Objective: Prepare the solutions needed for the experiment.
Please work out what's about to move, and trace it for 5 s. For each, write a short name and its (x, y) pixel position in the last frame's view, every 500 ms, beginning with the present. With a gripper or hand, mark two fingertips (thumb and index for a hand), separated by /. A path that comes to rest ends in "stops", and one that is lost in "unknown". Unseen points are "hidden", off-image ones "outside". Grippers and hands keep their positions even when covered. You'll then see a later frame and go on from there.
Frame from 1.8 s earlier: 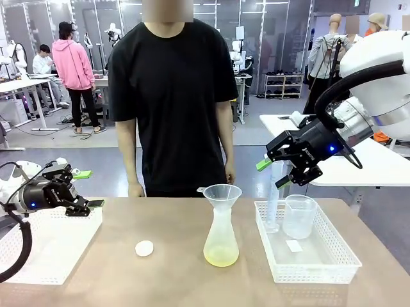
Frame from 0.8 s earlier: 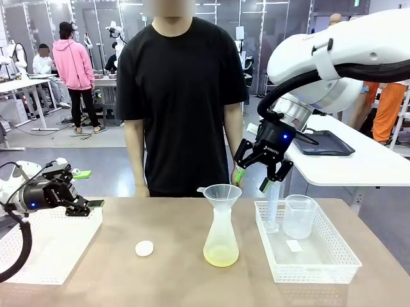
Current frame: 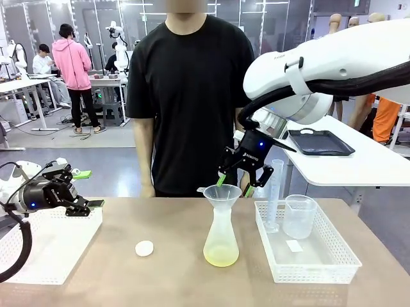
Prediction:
clear plastic funnel: (222, 203) (222, 203) (222, 203) (221, 204) (220, 202) (220, 194) (220, 185) (221, 176) (222, 168) (252, 176) (299, 184)
hand on the left: (154, 201)/(149, 208) (154, 202)/(150, 209) (154, 202)/(150, 209) (154, 202)/(150, 209) (153, 202)/(149, 209) (153, 202)/(149, 209) (153, 202)/(149, 209) (154, 202)/(150, 209) (155, 202)/(150, 209) (156, 198)/(151, 204) (159, 195)/(155, 200)
hand on the right: (241, 193)/(245, 199) (241, 194)/(245, 200) (242, 194)/(245, 200) (241, 194)/(245, 200) (240, 194)/(244, 200) (239, 194)/(244, 199) (239, 194)/(243, 199) (236, 193)/(240, 198) (232, 190)/(234, 195) (217, 206)/(239, 222) (213, 212)/(231, 224)
robot's right gripper: (243, 196)/(220, 185) (241, 203)/(222, 194) (235, 203)/(227, 199) (231, 202)/(231, 201) (231, 202)/(231, 201) (233, 193)/(232, 193) (232, 184)/(231, 184) (233, 172)/(233, 172) (234, 165)/(234, 165) (262, 176)/(261, 176) (318, 190)/(317, 190)

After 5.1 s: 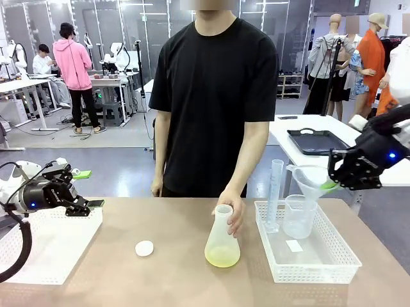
clear plastic funnel: (309, 186) (316, 197) (312, 217) (304, 238) (301, 248) (302, 251) stops
conical flask with yellow liquid: (222, 239) (198, 212) (193, 200) (194, 192) (194, 185) (193, 180) (193, 174) (193, 176) (193, 178) (193, 188) (182, 219)
white screw cap: (144, 248) (144, 248) (144, 248) (144, 248) (155, 225) (174, 186) (193, 146) (193, 149) (192, 151) (191, 162) (183, 191)
hand on the left: (160, 194)/(156, 199) (153, 198)/(149, 204) (152, 214)/(147, 223) (151, 233)/(147, 245) (161, 218)/(158, 231) (177, 181)/(177, 192) (193, 143)/(197, 152) (193, 146)/(195, 154) (193, 149)/(192, 156) (191, 157)/(188, 166) (186, 183)/(177, 196)
hand on the right: (213, 213)/(229, 223) (199, 183)/(200, 196) (193, 173)/(195, 184) (188, 167)/(195, 176) (188, 161)/(195, 168) (192, 155)/(193, 162) (195, 148)/(192, 156) (196, 150)/(192, 158) (197, 151)/(192, 161) (193, 156)/(205, 173) (226, 177)/(233, 185)
robot's right gripper: (326, 190)/(325, 190) (332, 198)/(331, 198) (322, 224)/(322, 223) (317, 239)/(310, 234) (319, 240)/(304, 229) (321, 241)/(303, 228) (321, 241)/(303, 228) (305, 217)/(289, 203) (282, 186)/(273, 170) (281, 195)/(281, 177) (282, 198)/(283, 180)

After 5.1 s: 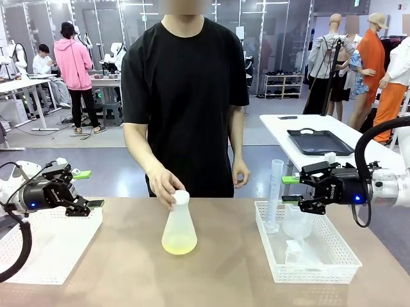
clear plastic funnel: (302, 253) (302, 253) (302, 253) (302, 253) (302, 253) (302, 253) (300, 241) (298, 226) (293, 201) (285, 159) (295, 138)
conical flask with yellow liquid: (179, 226) (181, 235) stops
white screw cap: (181, 197) (179, 207) stops
white perforated basket: (306, 243) (306, 243) (306, 243) (306, 243) (306, 243) (306, 243) (302, 232) (296, 219) (289, 194) (281, 154) (292, 136)
clear graduated cylinder: (274, 196) (274, 196) (274, 196) (274, 196) (274, 196) (274, 196) (273, 188) (272, 177) (268, 159) (260, 131) (273, 116)
clear plastic beaker: (299, 217) (299, 217) (299, 217) (299, 217) (299, 217) (299, 217) (297, 208) (294, 197) (288, 176) (276, 142) (288, 126)
hand on the left: (184, 189)/(175, 202) (184, 199)/(175, 205) (173, 193)/(173, 197) (184, 188)/(188, 190) (210, 192)/(216, 198) (251, 216)/(257, 223) (265, 218)/(271, 226) (271, 213)/(278, 222) (276, 195)/(282, 204) (277, 158)/(281, 165) (291, 137)/(294, 142)
hand on the right: (234, 182)/(238, 187) (230, 185)/(233, 191) (223, 183)/(225, 188) (225, 180)/(228, 185) (235, 176)/(237, 181) (251, 171)/(256, 178) (262, 169)/(266, 177) (273, 169)/(273, 177) (274, 158)/(274, 166) (260, 132)/(266, 139) (270, 118)/(275, 124)
robot's left gripper: (91, 176)/(103, 202) (91, 176)/(103, 202) (91, 176)/(103, 202) (95, 174)/(106, 199) (127, 173)/(135, 179) (130, 183)/(137, 182) (133, 180)/(141, 178) (153, 176)/(167, 167) (162, 176)/(176, 166) (164, 175)/(178, 165) (175, 185)/(192, 172)

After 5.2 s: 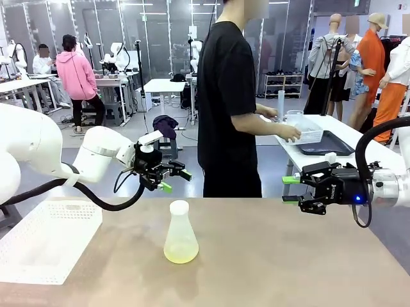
clear plastic funnel: (301, 132) (309, 134) (317, 137) (322, 139) stops
white perforated basket: (299, 130) (307, 133) (315, 136) (320, 138) stops
clear graduated cylinder: (281, 111) (290, 114) (300, 116) (306, 118) stops
clear plastic beaker: (295, 121) (304, 124) (313, 127) (318, 129) stops
hand on the left: (298, 130)/(301, 135) (299, 136)/(300, 141) (299, 141)/(299, 147) (291, 150)/(289, 156) (267, 163)/(266, 169) (265, 166)/(263, 172) (309, 142)/(314, 147) (328, 141)/(334, 145) (332, 148)/(338, 153) stops
hand on the right: (277, 113)/(280, 119) (286, 116)/(287, 121) (294, 118)/(294, 123) (299, 120)/(298, 125) (298, 122)/(296, 127) (297, 123)/(295, 128) (297, 123)/(295, 128) (296, 124)/(294, 130) outside outside outside
robot's left gripper: (173, 190)/(191, 177) (174, 188)/(192, 175) (172, 199)/(190, 185) (169, 209)/(191, 196) (162, 213)/(187, 201) (170, 218)/(195, 206) (170, 223)/(198, 214) (167, 228)/(196, 220) (172, 231)/(195, 224) (181, 230)/(190, 228) (182, 228)/(191, 225)

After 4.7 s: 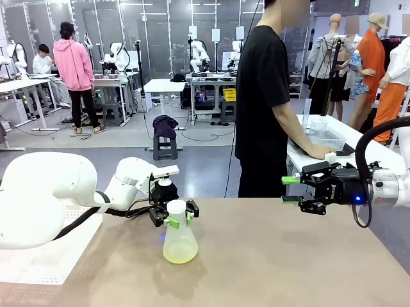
conical flask with yellow liquid: (179, 235) (178, 234) (176, 232) (172, 216) (145, 198) (117, 180) (80, 184) (49, 203) (49, 213) (50, 220) (54, 224)
white screw cap: (177, 207) (177, 206) (176, 204) (172, 189) (143, 171) (115, 152) (75, 157) (40, 176) (39, 187) (41, 194) (45, 198)
robot's left gripper: (185, 228)/(188, 227) (183, 227)/(190, 225) (183, 224)/(186, 223) (178, 210)/(185, 208) (166, 179)/(173, 177) (133, 164)/(139, 162) (84, 171)/(89, 167) (58, 189)/(63, 185) (54, 200)/(59, 196) (57, 205)/(61, 200) (52, 212)/(66, 199)

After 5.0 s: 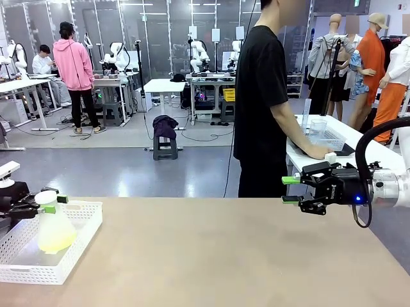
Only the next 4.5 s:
conical flask with yellow liquid: (54, 224) (54, 226) (54, 226) (54, 226) (49, 227) (40, 228) stops
white screw cap: (45, 198) (45, 200) (45, 200) (45, 200) (39, 201) (29, 203) stops
hand on the left: (329, 149)/(334, 153) (329, 149)/(334, 153) (329, 149)/(334, 153) (329, 149)/(334, 153) (319, 148)/(319, 153) (295, 151)/(294, 156) (283, 154)/(281, 159) (270, 157)/(267, 162) (261, 160)/(258, 165) (257, 162)/(254, 167)
hand on the right: (297, 117)/(299, 122) (297, 117)/(299, 122) (297, 117)/(299, 122) (297, 117)/(299, 122) (299, 119)/(302, 122) (301, 122)/(308, 122) (301, 122)/(308, 123) stops
robot's left gripper: (52, 212)/(66, 199) (45, 217)/(66, 200) (43, 219)/(65, 202) (44, 219)/(65, 202) (32, 222)/(56, 205) (3, 218)/(28, 202) (5, 209)/(30, 199) outside/(11, 205) outside/(8, 208) outside/(8, 207)

